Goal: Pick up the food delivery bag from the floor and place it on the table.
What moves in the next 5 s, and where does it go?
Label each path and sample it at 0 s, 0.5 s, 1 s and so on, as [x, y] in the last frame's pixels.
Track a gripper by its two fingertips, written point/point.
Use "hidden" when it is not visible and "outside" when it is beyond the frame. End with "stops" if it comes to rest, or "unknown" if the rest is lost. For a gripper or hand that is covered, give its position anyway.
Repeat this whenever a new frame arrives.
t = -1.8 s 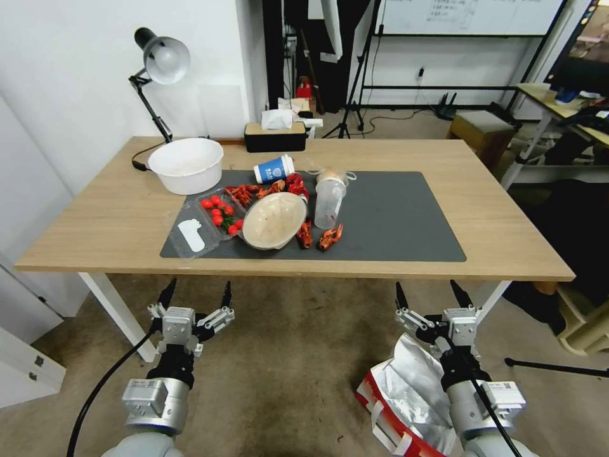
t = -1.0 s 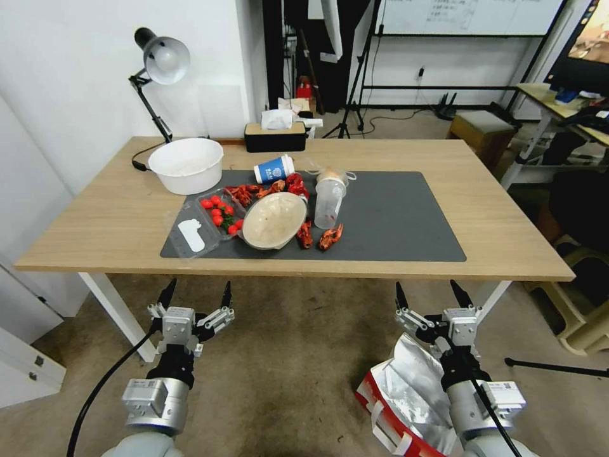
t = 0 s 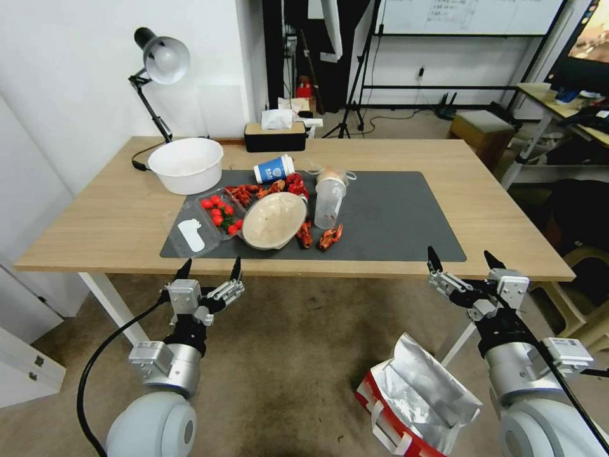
red and white delivery bag: [415, 402] [415, 402] [416, 400] [417, 399] [418, 397] [420, 395] [421, 393] [422, 392] [424, 390] [427, 389] [429, 387]

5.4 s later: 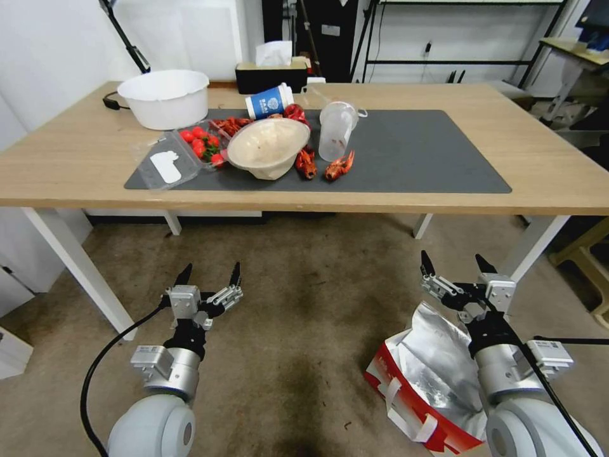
red and white delivery bag: [430, 386] [433, 384] [436, 382] [439, 381] [442, 379] [446, 377] [450, 375] [456, 372] stops
robot's right gripper: [479, 256]/[426, 252] [476, 255]/[423, 252] [473, 255]/[421, 253] [473, 256]/[421, 253] [472, 256]/[420, 253] [472, 256]/[420, 253] [470, 256]/[419, 254] [470, 256]/[419, 255] [469, 256]/[418, 255] [469, 259]/[423, 266] [466, 268]/[432, 283]

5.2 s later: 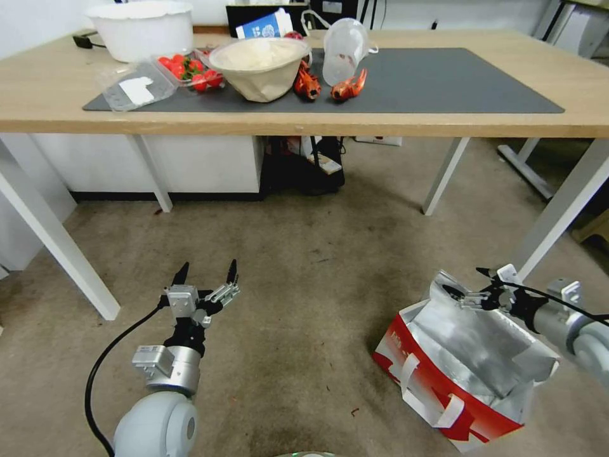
red and white delivery bag: [459, 371] [459, 371] [459, 371] [459, 371] [461, 369] [449, 356] [439, 344] [433, 346] [414, 360] [411, 366] [410, 367]
robot's right gripper: [474, 269]/[440, 285] [475, 279]/[446, 296] [463, 281]/[440, 295] [455, 296]/[445, 302] [456, 301]/[456, 301] [447, 287]/[447, 287] [423, 261]/[423, 261] [422, 266]/[422, 266] [399, 281]/[399, 281] [397, 285]/[397, 285] [398, 288]/[398, 288]

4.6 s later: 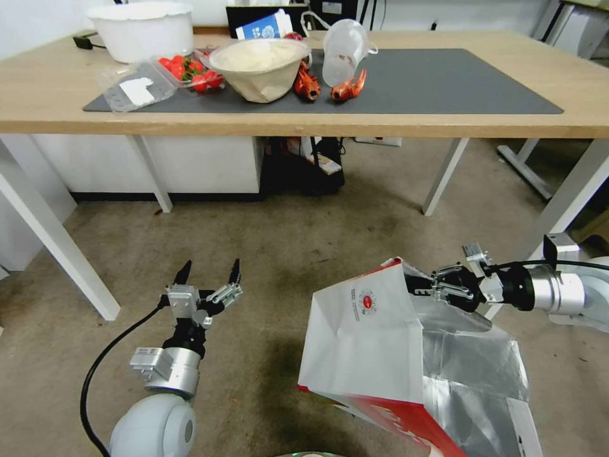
red and white delivery bag: [412, 367] [410, 368] [412, 368] [414, 368] [413, 370] [414, 371] [417, 370] [422, 369] [426, 368] stops
robot's right gripper: [397, 286]/[397, 286] [398, 288]/[398, 288] [400, 289]/[400, 290] [400, 289]/[400, 289] [399, 291]/[399, 291] [399, 294]/[399, 294] [401, 294]/[401, 294] [404, 293]/[404, 293] stops

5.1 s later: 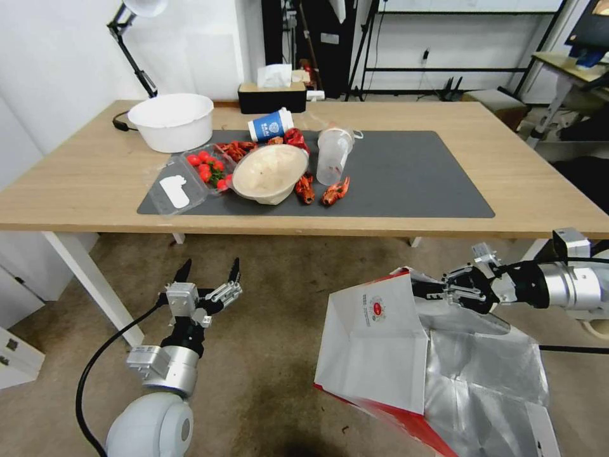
red and white delivery bag: [428, 368] [427, 370] [426, 371] [425, 371] [425, 371] [425, 372] [425, 372] [425, 374] [423, 375] [423, 363] [426, 315]

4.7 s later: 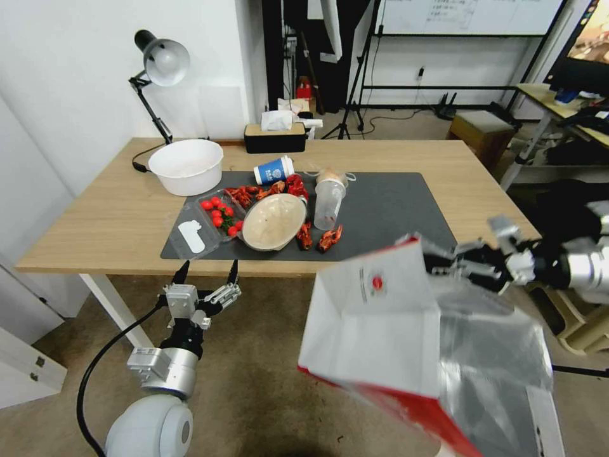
red and white delivery bag: [423, 354] [427, 288] [431, 222] [434, 181] [436, 176] [434, 168] [430, 161] [422, 162] stops
robot's right gripper: [404, 301]/[404, 301] [411, 268]/[411, 268] [455, 112]/[455, 112] [478, 120]/[477, 120] [483, 135]/[483, 135] [485, 140]/[477, 139] [523, 118]/[487, 117] [497, 135]/[455, 137] [459, 177]/[417, 195] [474, 243]/[423, 252] [474, 285]/[424, 287]

